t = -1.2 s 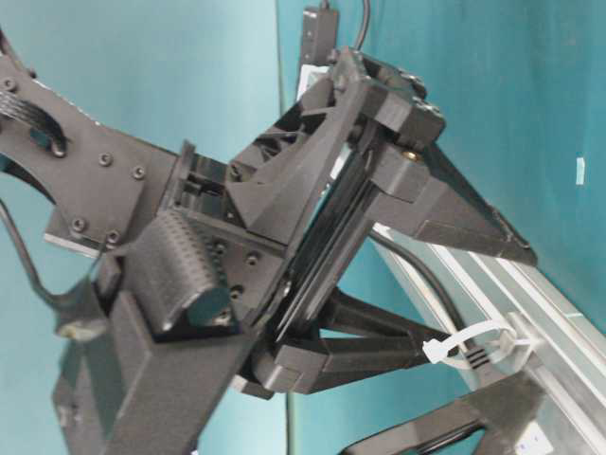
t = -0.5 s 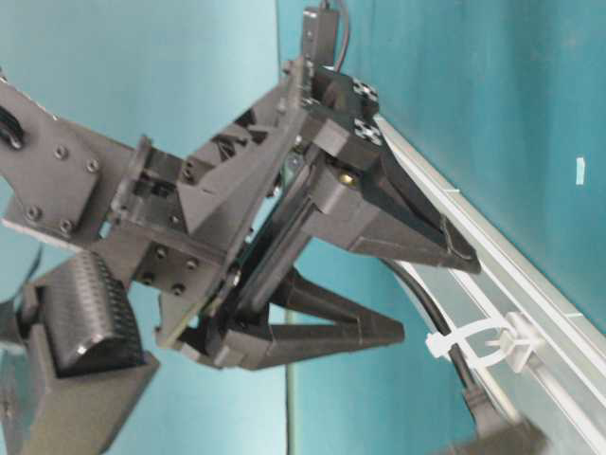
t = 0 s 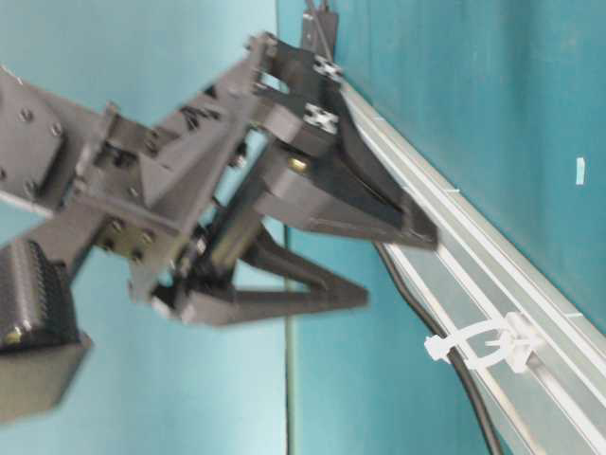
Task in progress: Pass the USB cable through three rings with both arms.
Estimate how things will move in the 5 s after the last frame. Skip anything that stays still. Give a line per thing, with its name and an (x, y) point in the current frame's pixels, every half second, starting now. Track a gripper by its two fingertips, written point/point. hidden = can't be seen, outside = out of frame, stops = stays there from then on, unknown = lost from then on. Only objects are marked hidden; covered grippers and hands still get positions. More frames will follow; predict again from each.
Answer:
black USB cable: (377, 243) (374, 232) (376, 230) (376, 230) (377, 230) (394, 237) stops
left gripper: (435, 241)/(365, 298) (372, 197)/(313, 237) (369, 175)/(312, 208) (342, 171)/(298, 194) (259, 218)/(250, 223) (242, 214)/(234, 223) (225, 233)/(216, 242) (166, 215)/(153, 229) (106, 197)/(91, 216) outside outside

